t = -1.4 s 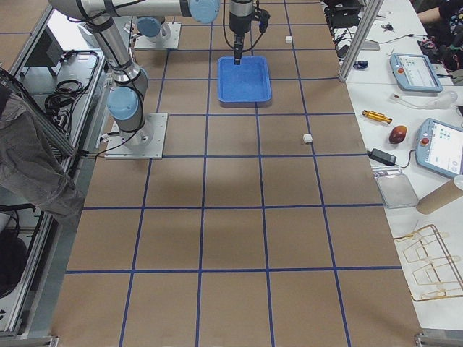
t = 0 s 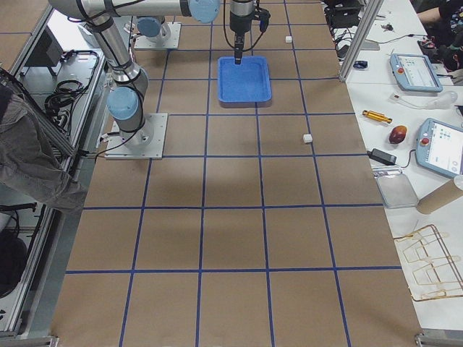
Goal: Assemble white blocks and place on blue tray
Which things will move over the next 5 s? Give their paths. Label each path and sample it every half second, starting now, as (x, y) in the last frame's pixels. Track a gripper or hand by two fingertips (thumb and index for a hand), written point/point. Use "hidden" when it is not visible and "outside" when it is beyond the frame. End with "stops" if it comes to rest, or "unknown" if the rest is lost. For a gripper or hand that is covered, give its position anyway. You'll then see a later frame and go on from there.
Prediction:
person's hand: outside outside outside outside outside outside outside outside outside (45, 114)/(39, 111) (61, 95)/(63, 94)
robot's left gripper: outside outside outside outside outside/(278, 6) (290, 9)/(279, 14) (294, 23)/(280, 25) (297, 32)/(283, 31) (297, 36)/(282, 35) (296, 39)/(282, 38) (295, 40)/(280, 39)
robot's right gripper: (239, 49)/(238, 64) (239, 49)/(238, 64) (239, 49)/(238, 64) (239, 50)/(238, 64) (241, 51)/(242, 66) (250, 62)/(256, 79) (266, 83)/(277, 99) (287, 101)/(303, 114) (293, 118)/(311, 128) (298, 130)/(317, 137) (302, 137)/(320, 143)

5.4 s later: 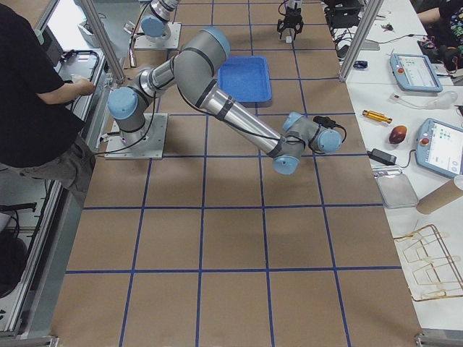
white block: (289, 39) (289, 39) (287, 35) (279, 29) (267, 31) (260, 40) (253, 49) (247, 59) (242, 70) hidden hidden
person's hand: (77, 77)/(86, 78) outside outside (107, 33)/(110, 40) outside outside outside outside outside outside outside
robot's left gripper: (294, 41)/(281, 40) (291, 41)/(284, 41) (292, 38)/(286, 38) (282, 32)/(276, 32) (267, 29)/(261, 29) (257, 36)/(251, 35) (254, 52)/(248, 51) (249, 67)/(243, 66) (245, 73)/(239, 72) (243, 75)/(237, 74) (241, 77)/(235, 76)
robot's right gripper: (301, 139)/(319, 145) (302, 141)/(320, 146) (302, 140)/(321, 144) (303, 138)/(320, 142) (306, 139)/(317, 141) (309, 137)/(316, 139) (304, 125)/(312, 126) (290, 111)/(298, 113) (274, 99)/(281, 100) (260, 92)/(267, 93) (251, 87)/(258, 87)

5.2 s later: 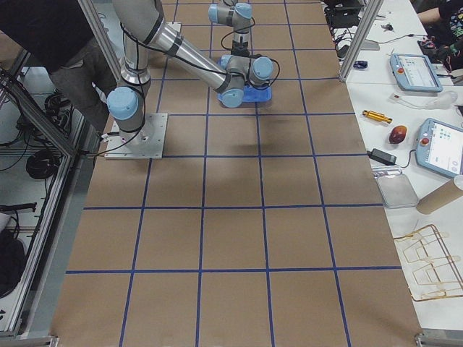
robot's right gripper: (249, 86)/(256, 86) (246, 83)/(252, 83) (243, 81)/(250, 81) (241, 82)/(248, 82) (238, 83)/(245, 83) (236, 83)/(242, 83) stops

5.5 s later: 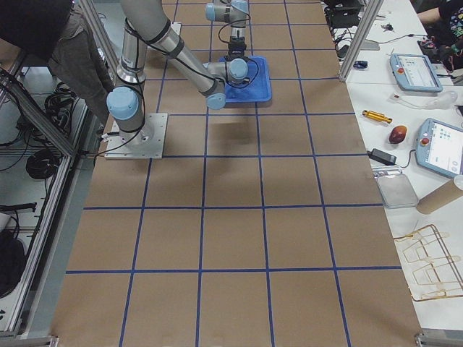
robot's left gripper: (235, 75)/(235, 75) (235, 75)/(235, 75) (235, 75)/(235, 75) (237, 74)/(237, 74) (246, 64)/(245, 64) (255, 44)/(249, 44) (257, 12)/(244, 13) outside outside outside outside
robot's right gripper: (232, 82)/(238, 83) (230, 83)/(238, 84) (229, 81)/(240, 83) (229, 77)/(244, 82) (231, 73)/(246, 80) (240, 69)/(250, 82) (252, 59)/(255, 74) (248, 55)/(247, 69) (239, 49)/(235, 63) stops

